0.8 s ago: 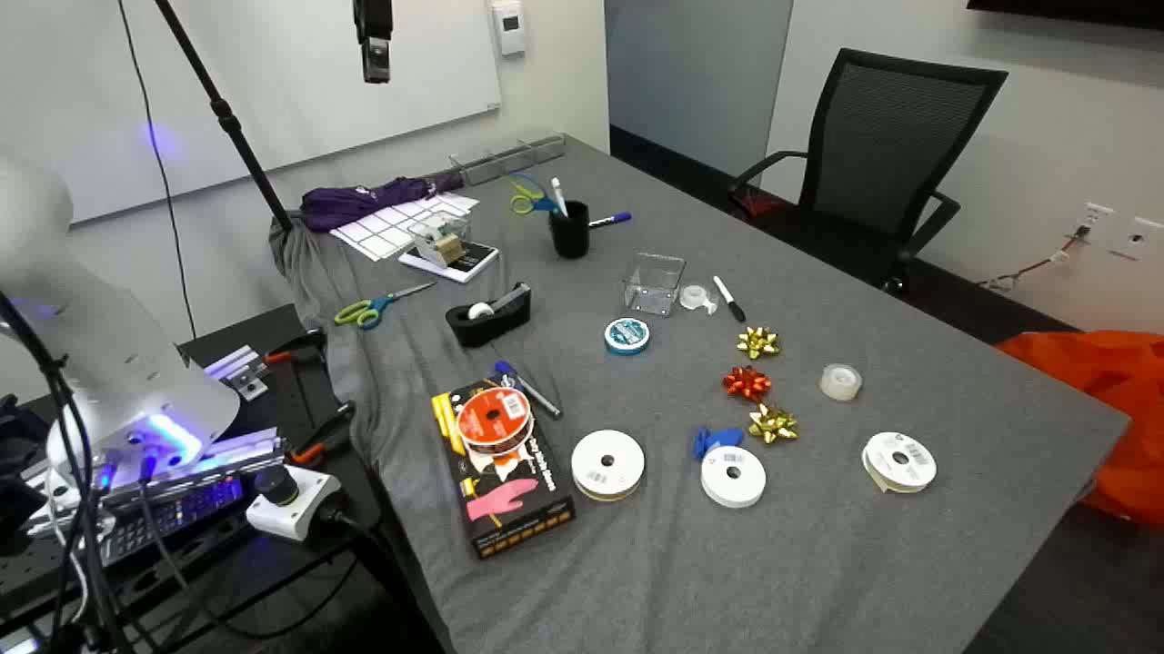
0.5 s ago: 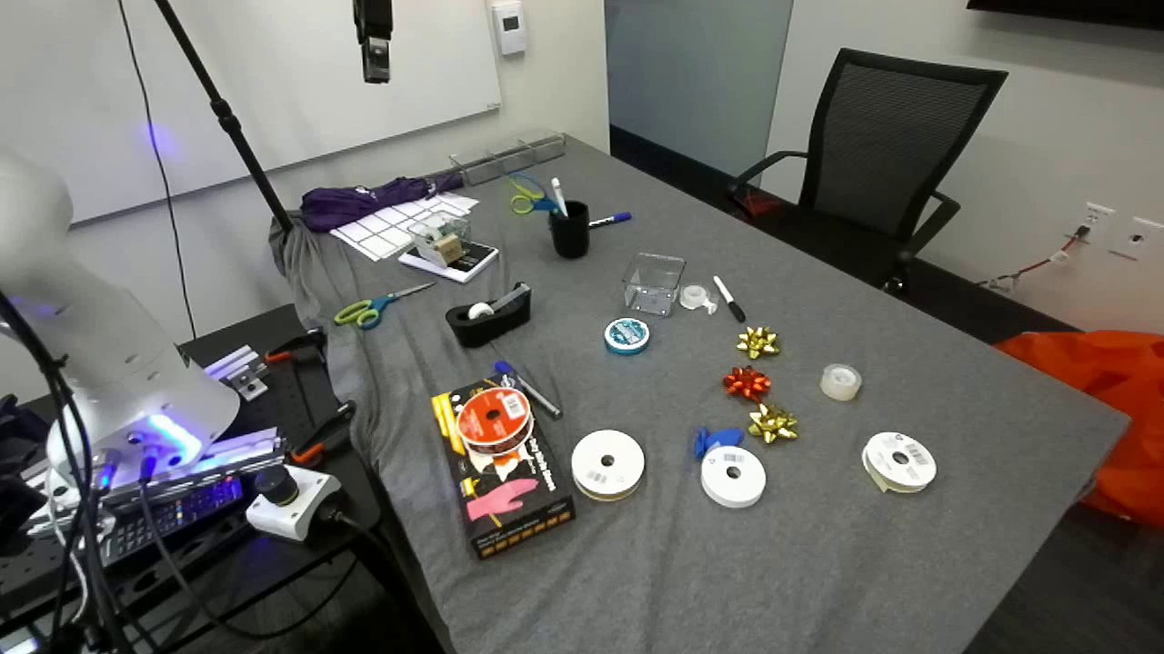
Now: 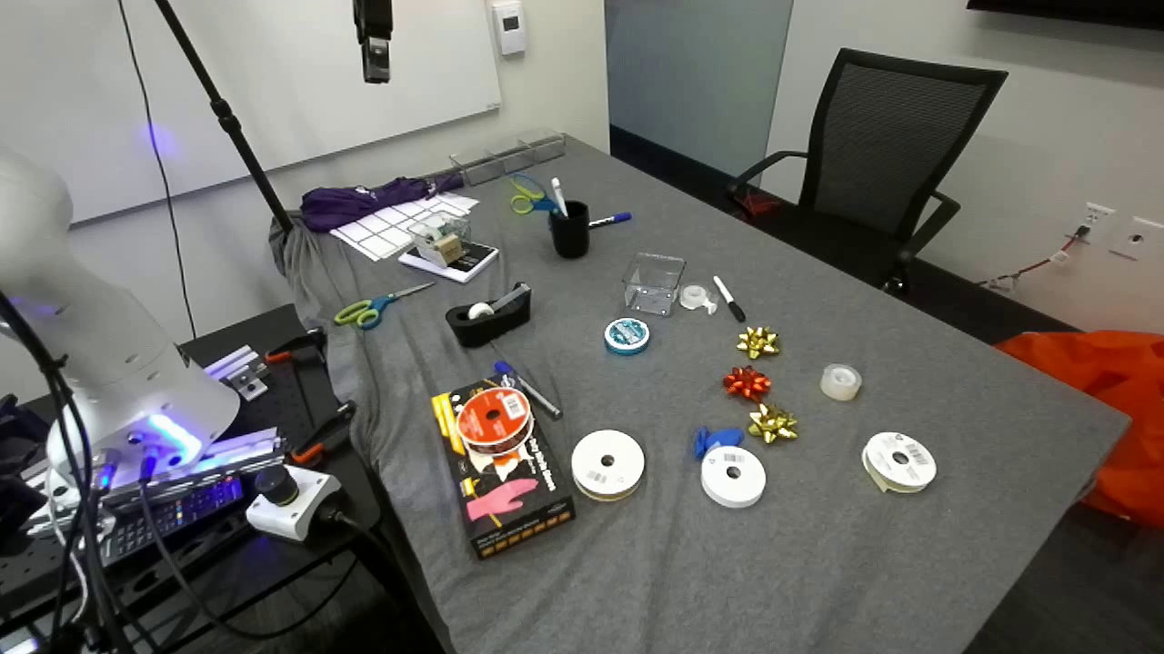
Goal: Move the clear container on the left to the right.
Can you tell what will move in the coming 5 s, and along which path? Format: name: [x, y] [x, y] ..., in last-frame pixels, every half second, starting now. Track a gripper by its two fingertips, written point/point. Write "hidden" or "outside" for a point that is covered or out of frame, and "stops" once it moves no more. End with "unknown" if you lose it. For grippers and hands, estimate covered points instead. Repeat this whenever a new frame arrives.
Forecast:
gripper: [384, 78]/[376, 80] [388, 80]/[380, 82] [425, 124]/[414, 114] [425, 169]/[408, 138] [425, 172]/[406, 140] [446, 189]/[430, 161] [449, 230]/[435, 205] [454, 249]/[440, 225] [457, 254]/[442, 230] [458, 259]/[448, 243] [457, 251]/[455, 248]

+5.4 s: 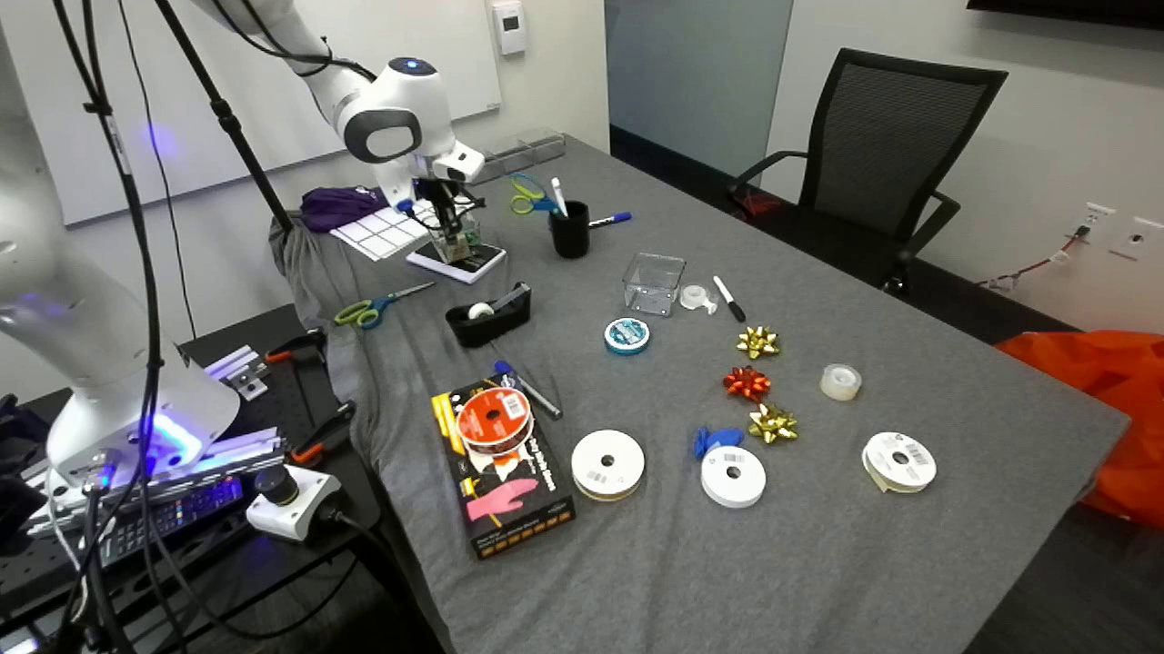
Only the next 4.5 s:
clear container with stationery: [453, 236] [457, 227] [456, 225] [435, 252] [410, 291] [396, 320] [408, 329] [424, 345] [429, 356] [429, 356]
gripper: [453, 242]/[453, 241] [457, 233]/[456, 232] [457, 229]/[457, 227] [439, 253]/[438, 252] [416, 281]/[415, 280] [408, 321]/[406, 320] [427, 324]/[425, 323] [438, 335]/[435, 334] [457, 334]/[431, 327] [455, 305]/[419, 292]

